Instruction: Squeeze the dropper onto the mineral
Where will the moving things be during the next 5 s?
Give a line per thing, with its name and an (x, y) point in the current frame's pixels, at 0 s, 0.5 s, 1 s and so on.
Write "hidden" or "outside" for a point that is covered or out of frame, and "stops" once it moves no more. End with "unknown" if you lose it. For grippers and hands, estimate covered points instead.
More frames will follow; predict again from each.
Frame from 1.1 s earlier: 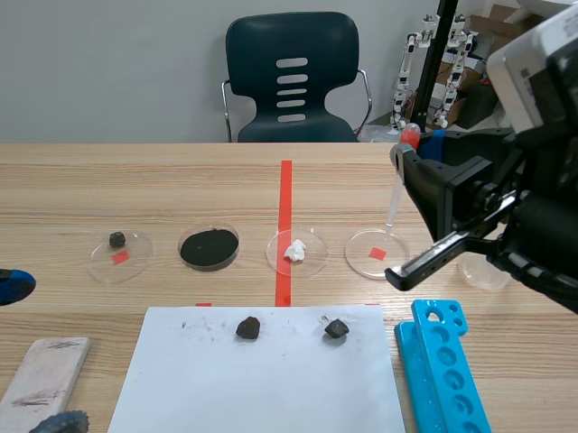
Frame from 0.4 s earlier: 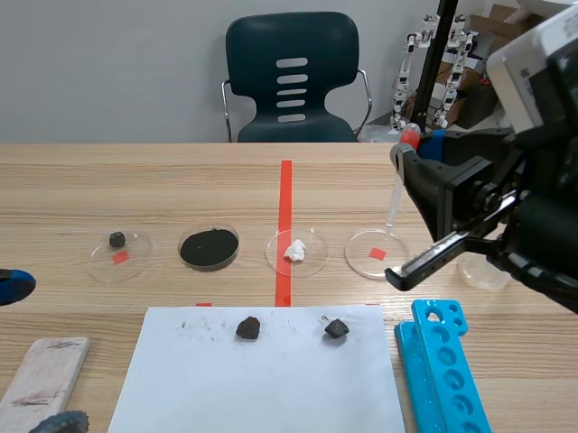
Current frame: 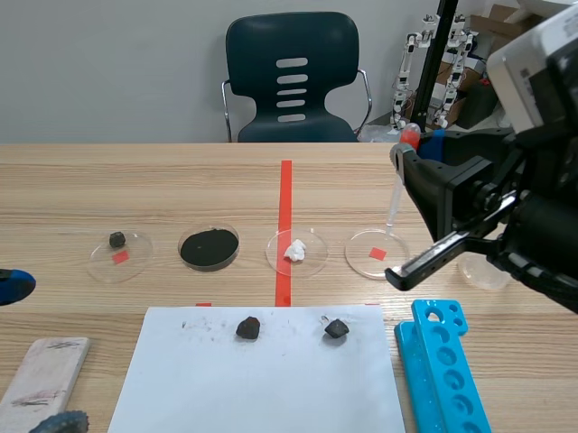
clear plastic dropper with red bulb: (400, 176) (400, 168) (379, 167) (333, 178) (299, 186) stops
robot's right gripper: (405, 152) (405, 151) (403, 127) (334, 159) (298, 175) (293, 169) stops

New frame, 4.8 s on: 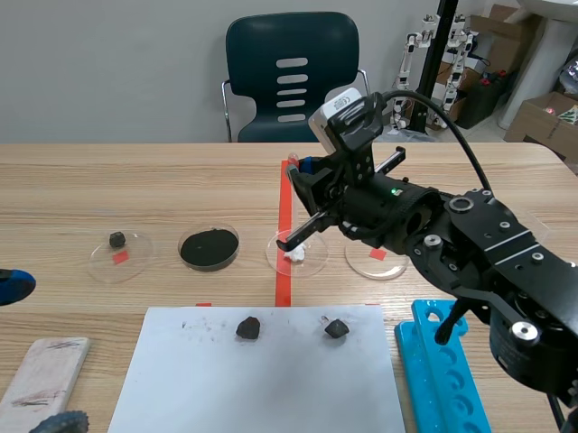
clear plastic dropper with red bulb: (295, 188) (295, 188) (295, 188) (299, 172) (336, 183) (373, 194) stops
robot's right gripper: (293, 170) (293, 170) (293, 170) (298, 149) (351, 151) (376, 162) stops

